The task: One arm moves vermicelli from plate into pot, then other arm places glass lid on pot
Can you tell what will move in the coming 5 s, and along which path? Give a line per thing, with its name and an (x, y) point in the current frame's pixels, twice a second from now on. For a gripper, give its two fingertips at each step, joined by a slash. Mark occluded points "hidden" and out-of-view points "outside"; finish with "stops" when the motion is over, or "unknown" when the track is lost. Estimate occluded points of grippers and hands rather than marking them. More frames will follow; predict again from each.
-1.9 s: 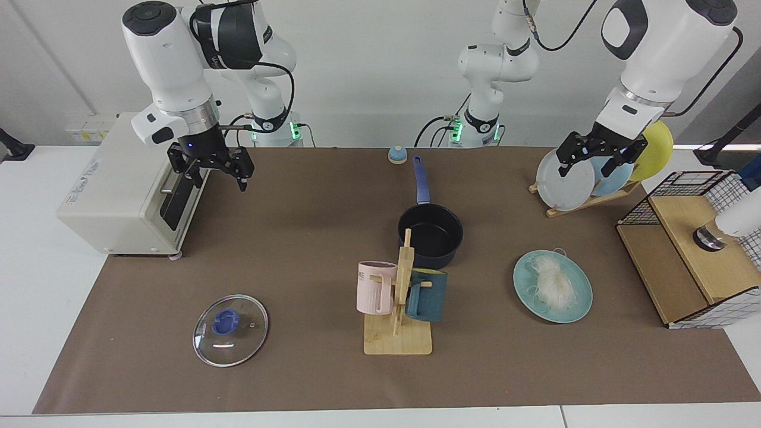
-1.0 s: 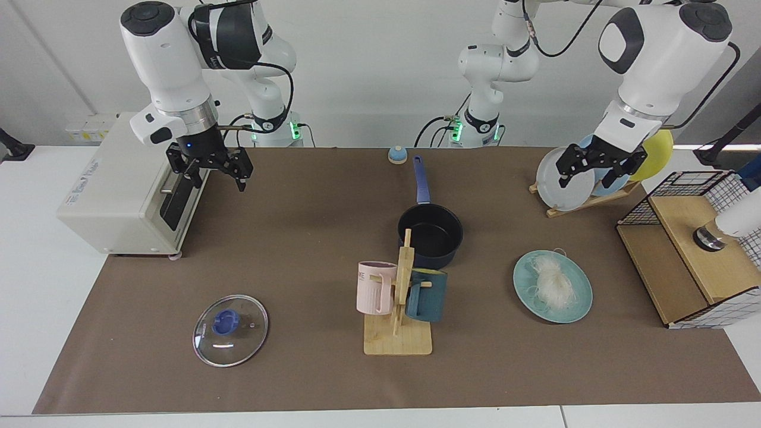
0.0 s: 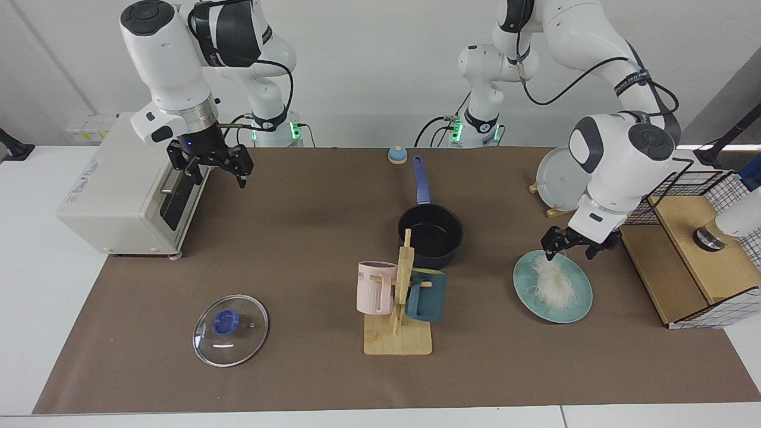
white vermicelli bundle: (553, 282) (553, 283) (553, 285) (554, 286) (566, 278) (571, 261) (544, 232) (466, 223) (443, 223) (427, 229) (426, 231)
robot's left gripper: (545, 273)/(580, 271) (529, 280)/(562, 278) (529, 281)/(559, 282) (538, 283)/(552, 283) (553, 267)/(568, 268) (559, 226)/(575, 228) (504, 224)/(520, 225) (441, 209)/(456, 209) (428, 224)/(441, 224) (413, 226)/(426, 225) (417, 229)/(430, 228)
robot's right gripper: (203, 183)/(243, 186) (204, 183)/(244, 186) (204, 183)/(245, 186) (205, 183)/(245, 186) (202, 184)/(243, 186) (191, 225)/(233, 228) (203, 320)/(243, 324) (205, 338)/(244, 340) (205, 334)/(243, 337) (209, 323)/(246, 326) (210, 322)/(246, 324)

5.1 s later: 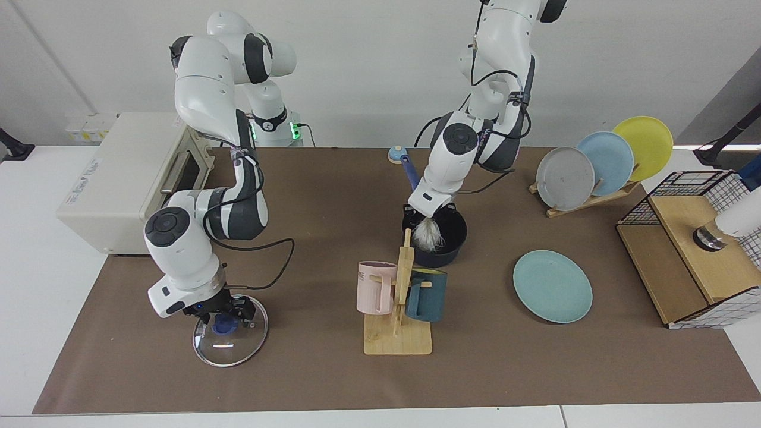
glass lid with blue knob: (231, 331) (228, 330) (223, 325) (231, 252) (339, 196) (403, 211) (432, 225) stops
robot's left gripper: (419, 230)/(432, 229) (424, 234)/(439, 233) (440, 212)/(474, 209) (514, 213)/(551, 213) (547, 188)/(586, 190) (546, 182)/(585, 183) stops
robot's right gripper: (210, 322)/(246, 325) (213, 328)/(236, 328) (204, 302)/(231, 301) (226, 220)/(253, 220) (342, 180)/(366, 182) (405, 204)/(428, 205) (429, 223)/(450, 223) stops

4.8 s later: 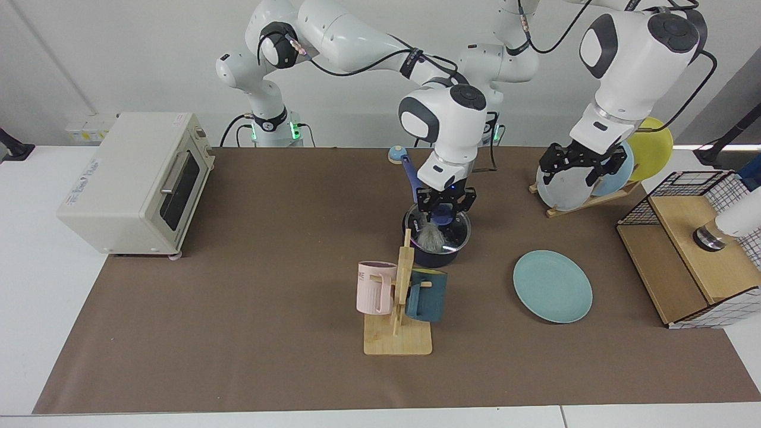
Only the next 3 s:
robot's right gripper: (428, 219)/(449, 219) (426, 218)/(447, 218) (421, 215)/(454, 215) (396, 205)/(433, 207) (242, 207)/(284, 212) (182, 209)/(224, 212) (178, 198)/(218, 200)

